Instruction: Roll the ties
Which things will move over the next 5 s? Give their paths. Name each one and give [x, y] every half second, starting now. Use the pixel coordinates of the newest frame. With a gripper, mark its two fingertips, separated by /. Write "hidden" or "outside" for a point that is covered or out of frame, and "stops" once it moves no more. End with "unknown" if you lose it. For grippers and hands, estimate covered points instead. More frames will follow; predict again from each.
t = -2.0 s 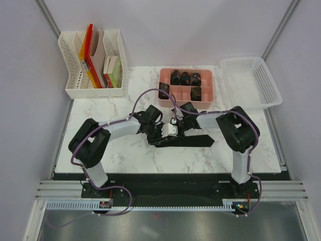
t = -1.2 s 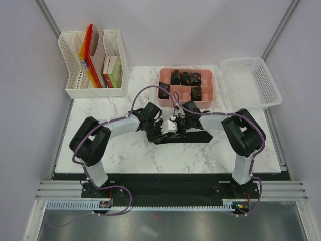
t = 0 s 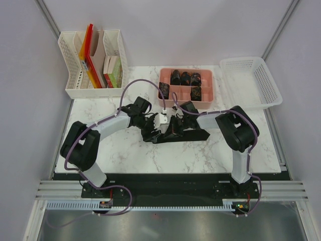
robot's left gripper: [156, 130]/[156, 141] [160, 134]/[160, 140] [161, 135]/[161, 141] [161, 137]/[161, 141] [161, 137]/[161, 141] [161, 135]/[161, 142] [158, 125]/[159, 140] [151, 122]/[152, 136] [152, 130]/[153, 143] [154, 135]/[154, 141] [157, 136]/[157, 142]

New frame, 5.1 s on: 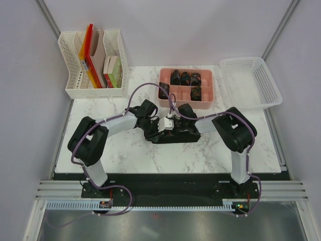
robot's right gripper: [159, 137]/[160, 137] [164, 133]/[167, 135] [163, 136]/[167, 138] [165, 138]/[165, 138] [166, 138]/[166, 138] [166, 139]/[166, 139] [162, 141]/[162, 141] [161, 142]/[161, 142] [161, 141]/[162, 142] [162, 137]/[165, 139] [159, 139]/[160, 140]

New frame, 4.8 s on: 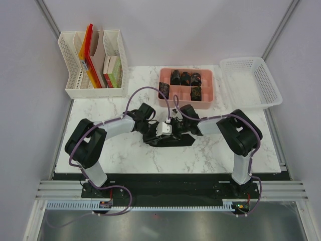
robot's left gripper: [157, 139]/[157, 144] [156, 137]/[156, 145] [155, 139]/[155, 142] [155, 139]/[155, 142] [155, 139]/[155, 142] [155, 139]/[155, 142] [153, 134]/[154, 143] [153, 134]/[154, 145] [158, 137]/[158, 142] [160, 137]/[160, 142] [159, 139]/[159, 144]

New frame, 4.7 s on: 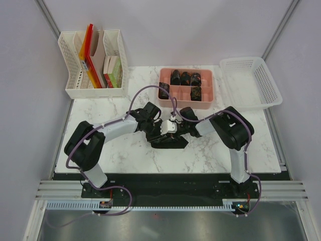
robot's left gripper: [159, 138]/[159, 143] [159, 140]/[159, 144] [160, 141]/[160, 145] [160, 141]/[161, 145] [161, 141]/[161, 146] [161, 141]/[162, 146] [163, 140]/[163, 146] [160, 141]/[160, 152] [163, 140]/[163, 150] stops
robot's right gripper: [159, 142]/[159, 142] [159, 142]/[160, 143] [163, 139]/[166, 141] [163, 138]/[167, 141] [163, 134]/[167, 139] [163, 139]/[165, 141] [167, 141]/[167, 141] [169, 144]/[169, 144] [169, 145]/[169, 145] [165, 146]/[165, 146] [166, 143]/[168, 145]

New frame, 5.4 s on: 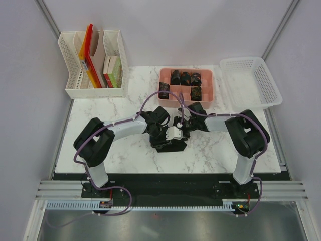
robot's right gripper: [166, 139]/[171, 142] [164, 139]/[169, 142] [167, 144]/[167, 144] [169, 145]/[169, 145] stops

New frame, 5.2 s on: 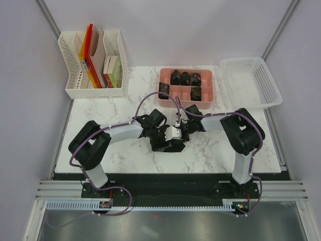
black necktie: [171, 145] [168, 143] [166, 142] stops
robot's left gripper: [162, 140]/[163, 151] [154, 126]/[158, 141] [152, 134]/[154, 148] [156, 133]/[158, 147] [156, 136]/[157, 149] [159, 134]/[160, 146] [156, 136]/[156, 144] [162, 136]/[162, 143] [162, 137]/[163, 143] [159, 139]/[160, 145] [159, 140]/[161, 146]
robot's right gripper: [170, 145]/[170, 145] [166, 143]/[166, 143] [164, 141]/[164, 141] [163, 140]/[163, 140] [163, 140]/[163, 140] [162, 140]/[162, 140] [162, 140]/[162, 140] [162, 140]/[162, 140] [161, 141]/[161, 141] [159, 143]/[159, 143] [160, 141]/[162, 142]

